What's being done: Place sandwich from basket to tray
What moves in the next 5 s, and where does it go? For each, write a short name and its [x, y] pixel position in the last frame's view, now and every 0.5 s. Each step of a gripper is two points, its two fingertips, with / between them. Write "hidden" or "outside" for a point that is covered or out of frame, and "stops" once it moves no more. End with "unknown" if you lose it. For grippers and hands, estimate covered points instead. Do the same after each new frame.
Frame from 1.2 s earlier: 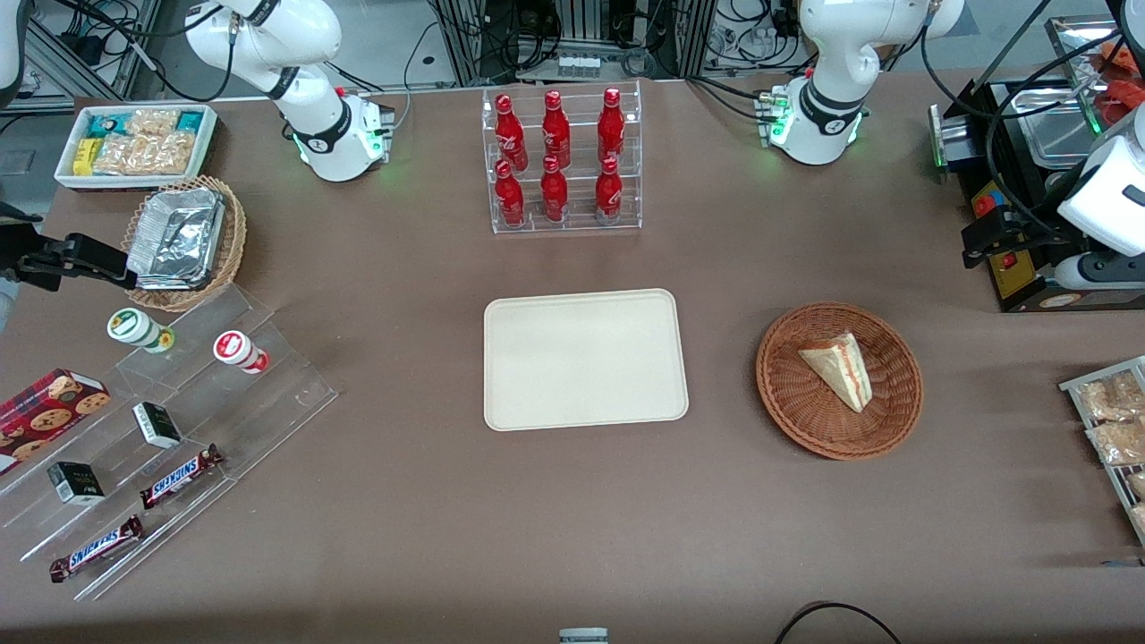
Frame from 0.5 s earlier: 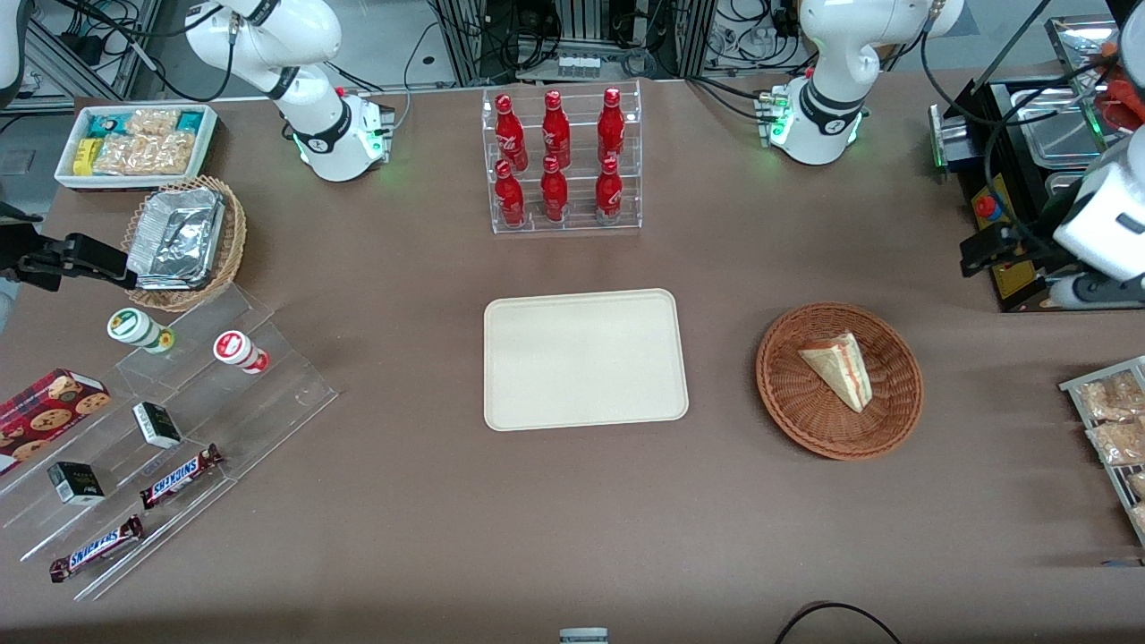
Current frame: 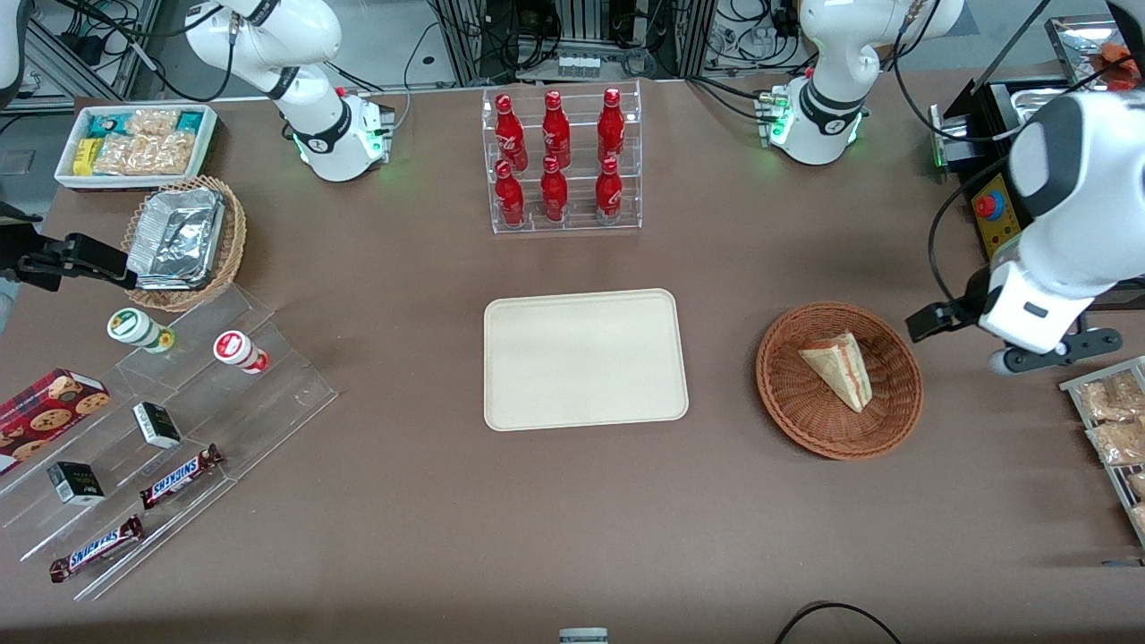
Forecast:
triangular sandwich: [839, 368] [839, 368] [839, 368] [839, 368] [843, 368] [838, 361] [769, 346] [655, 346] [607, 355] [589, 355] [584, 354]
gripper: [916, 335]/[977, 321] [852, 365]/[897, 340] [835, 363]/[875, 338] [823, 371]/[860, 345] [829, 366]/[845, 354] [856, 346]/[868, 339] [750, 317]/[760, 314] [642, 321]/[651, 320] [591, 336]/[600, 336] [581, 338]/[589, 338] [568, 340]/[598, 339]

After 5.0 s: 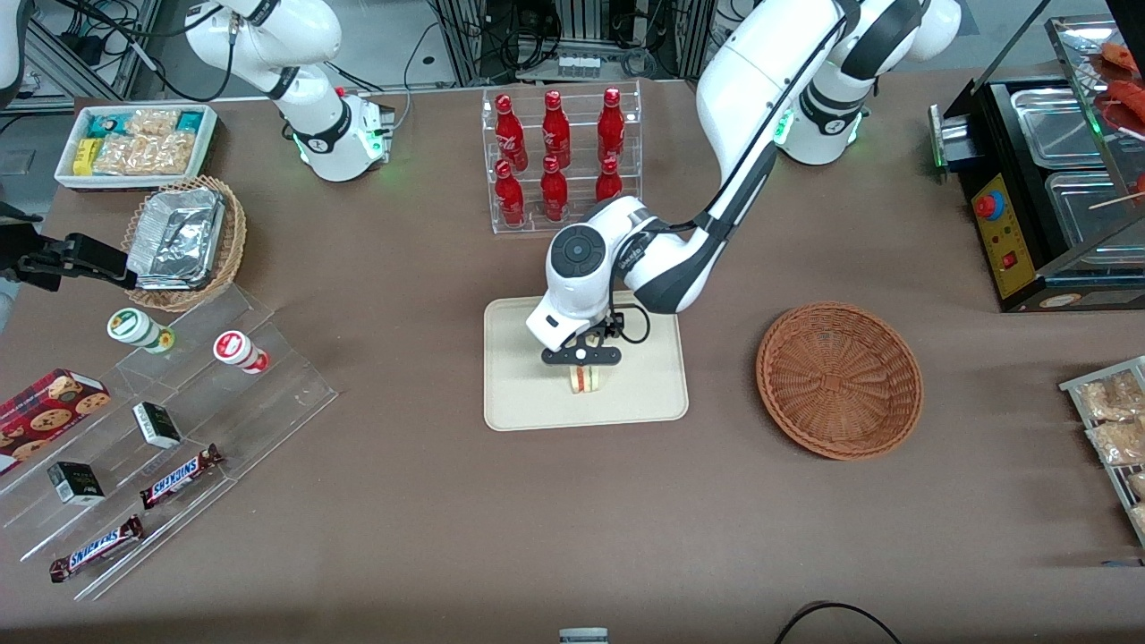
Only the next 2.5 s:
gripper: [566, 340]/[599, 339] [584, 341]/[638, 332] [725, 331]/[786, 308] [856, 296]/[925, 280] [909, 257]/[981, 249] [931, 243]/[1004, 238]

